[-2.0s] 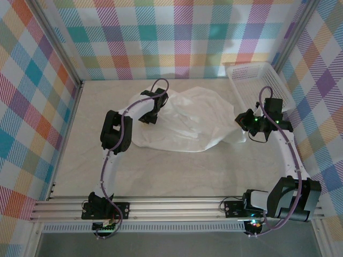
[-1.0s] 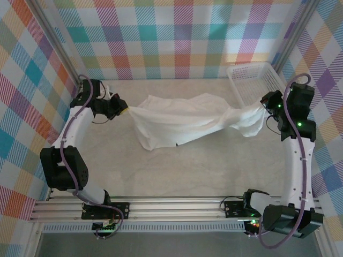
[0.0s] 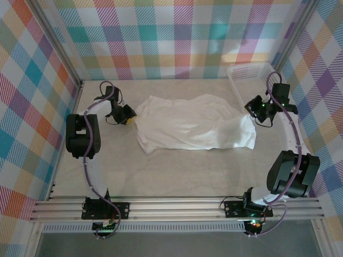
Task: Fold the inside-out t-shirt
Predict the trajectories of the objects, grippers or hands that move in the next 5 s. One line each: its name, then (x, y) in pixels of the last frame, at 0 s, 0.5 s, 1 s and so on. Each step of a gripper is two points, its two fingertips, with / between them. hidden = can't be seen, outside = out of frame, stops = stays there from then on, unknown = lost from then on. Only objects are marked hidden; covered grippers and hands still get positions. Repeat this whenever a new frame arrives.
white t-shirt: (192, 124) (192, 124) (192, 124) (188, 106) (179, 68) (175, 64) (172, 74) (167, 45) (179, 94) (178, 109) (181, 129)
robot's left gripper: (131, 120)/(135, 117) (135, 126)/(140, 123) (135, 128)/(138, 126) (133, 97)/(133, 97) (52, 16)/(52, 16) (40, 24)/(40, 24) (64, 20)/(64, 20) (57, 3)/(57, 3) (115, 116)/(115, 116) (112, 128)/(112, 128) (105, 127)/(114, 120)
robot's right gripper: (246, 108)/(246, 108) (243, 107)/(243, 107) (243, 105)/(243, 105) (248, 85)/(248, 85) outside/(313, 0) outside outside outside (222, 94)/(222, 94) (235, 117)/(236, 118) (247, 113)/(255, 119)

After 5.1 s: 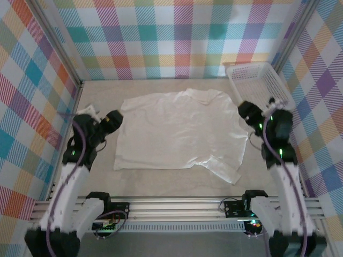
white t-shirt: (181, 133) (181, 133) (176, 131) (165, 127) (163, 127) (163, 127) (165, 128) (168, 128) (169, 129) (171, 132) (172, 126)
robot's left gripper: (110, 120)/(120, 113) (132, 114)/(137, 111) (126, 111)/(128, 110) (117, 113)/(123, 107) (106, 128)/(114, 121) (105, 145)/(114, 137) (102, 152)/(110, 144) (103, 168)/(110, 159) (105, 167)/(109, 161) (98, 163)/(98, 163) (99, 140)/(99, 140)
robot's right gripper: (241, 103)/(249, 109) (213, 124)/(219, 129) (204, 135)/(206, 137) (197, 129)/(201, 131) (223, 157)/(229, 161) (219, 154)/(224, 157) (223, 153)/(223, 153) (231, 149)/(231, 150) (231, 149)/(231, 150) (236, 159)/(236, 159) (238, 139)/(238, 139)

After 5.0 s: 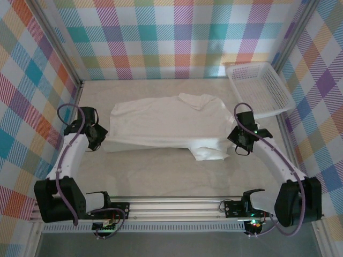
white t-shirt: (173, 125) (174, 126) (174, 125) (174, 125) (174, 125) (174, 124) (173, 131) (171, 140) (170, 144) stops
robot's left gripper: (100, 139)/(100, 139) (108, 139)/(108, 139) (104, 137)/(110, 131) (123, 139)/(133, 134) (122, 139)/(133, 134) (122, 140)/(133, 135) (129, 129)/(129, 128) (121, 157)/(121, 157) (124, 138)/(132, 132) stops
robot's right gripper: (237, 138)/(238, 138) (236, 134)/(236, 134) (235, 129)/(242, 133) (221, 156)/(227, 160) (209, 134)/(209, 134) (214, 115)/(220, 119) (229, 140)/(229, 140) (229, 162)/(229, 163) (202, 124)/(208, 126) (199, 127)/(200, 127) (198, 94)/(204, 97)

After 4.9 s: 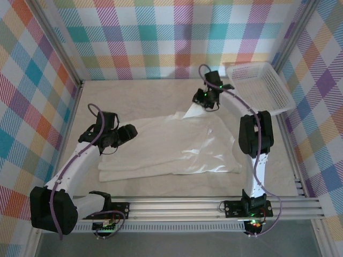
white t-shirt: (169, 145) (169, 145) (169, 145) (169, 145) (169, 145) (169, 144) (173, 141) (174, 143) (175, 144) (176, 147) (176, 147)
robot's left gripper: (124, 138)/(135, 133) (122, 143)/(136, 136) (120, 139)/(135, 132) (105, 125)/(117, 117) (110, 127)/(115, 125) (106, 122)/(106, 122) (108, 123)/(108, 123) (108, 119)/(108, 119) (107, 133)/(107, 133) (107, 145)/(110, 142) (101, 131)/(110, 122)
robot's right gripper: (195, 101)/(199, 103) (209, 111)/(218, 110) (206, 115)/(215, 111) (209, 114)/(209, 114) (209, 114)/(209, 114) (212, 114)/(212, 114) (216, 106)/(216, 106) (216, 103)/(216, 103) (221, 111)/(221, 111) (221, 126)/(226, 128) (216, 109)/(226, 112)

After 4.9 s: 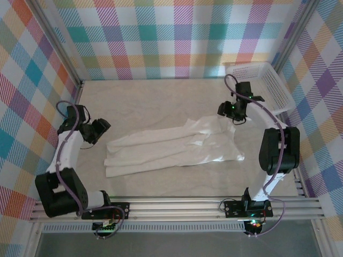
white t-shirt: (176, 147) (176, 147) (176, 148) (175, 148) (175, 148) (175, 148) (175, 148) (174, 145) (171, 133) (168, 134) (168, 134)
robot's left gripper: (101, 135)/(108, 128) (105, 134)/(117, 123) (105, 135)/(117, 124) (121, 134)/(134, 126) (121, 136)/(135, 129) (121, 141)/(135, 133) (134, 146)/(134, 146) (140, 143)/(140, 143) (151, 104)/(151, 104) (152, 97)/(157, 93) (145, 115)/(145, 115)
robot's right gripper: (220, 113)/(229, 116) (212, 114)/(212, 114) (219, 145)/(227, 149) (200, 117)/(211, 120) (193, 131)/(198, 132) (192, 145)/(195, 145) (207, 133)/(207, 133) (212, 135)/(212, 135) (196, 146)/(196, 146) (167, 143)/(170, 143) (201, 152)/(201, 152)

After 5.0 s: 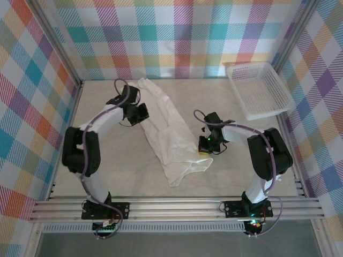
white t-shirt: (168, 134) (162, 137) (156, 139) (150, 141) (150, 141) (150, 141) (150, 141) (151, 142) (154, 138) (154, 120) (155, 111)
robot's left gripper: (147, 117)/(147, 117) (143, 116)/(143, 116) (127, 125)/(135, 120) (125, 154)/(134, 147) (124, 156)/(134, 149) (126, 175)/(135, 167) (127, 171)/(134, 166) (133, 168)/(133, 168) (138, 172)/(138, 172) (134, 123)/(134, 123) (133, 105)/(133, 105)
robot's right gripper: (200, 152)/(201, 152) (181, 168)/(181, 168) (176, 162)/(184, 162) (171, 170)/(179, 170) (169, 166)/(177, 166) (171, 166)/(171, 166) (169, 165)/(169, 165) (170, 166)/(170, 166) (179, 169)/(179, 169) (171, 108)/(171, 108) (163, 89)/(165, 90)

